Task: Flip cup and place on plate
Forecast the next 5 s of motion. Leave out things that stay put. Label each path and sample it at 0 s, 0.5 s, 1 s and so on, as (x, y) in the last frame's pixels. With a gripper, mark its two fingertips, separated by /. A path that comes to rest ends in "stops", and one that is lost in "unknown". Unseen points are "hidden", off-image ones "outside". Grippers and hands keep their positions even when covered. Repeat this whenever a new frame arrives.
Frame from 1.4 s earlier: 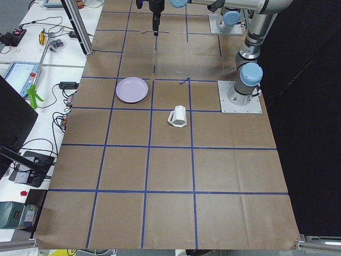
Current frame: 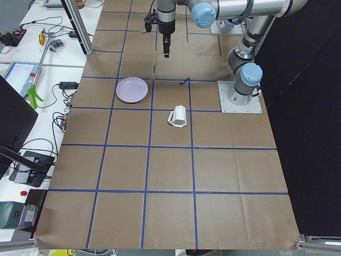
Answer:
white faceted cup: (178, 116) (178, 116) (178, 116) (178, 116) (178, 116) (178, 116) (178, 116) (178, 116) (177, 112) (177, 106) (175, 89)
black two-finger gripper: (167, 58)/(167, 54) (177, 84)/(177, 80) (184, 105)/(184, 100) (183, 113)/(183, 108) (181, 120)/(181, 115) (181, 119)/(182, 113) (181, 118)/(181, 113) (181, 117)/(181, 114) (180, 112)/(181, 110) (180, 105)/(180, 103) (178, 88)/(178, 86)

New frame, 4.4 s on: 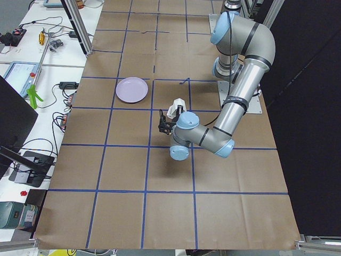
white faceted cup: (177, 109) (177, 93) (164, 75) (151, 63) (141, 68) (130, 72) (128, 77) (132, 81) stops
black two-finger gripper: (180, 108)/(180, 106) (180, 91)/(180, 90) (166, 70)/(166, 68) (153, 56)/(153, 54) (143, 61)/(143, 59) (133, 66)/(133, 64) (129, 71)/(129, 69) (129, 76)/(130, 73) (135, 70)/(136, 66) (145, 54)/(146, 50) (155, 38)/(155, 35)

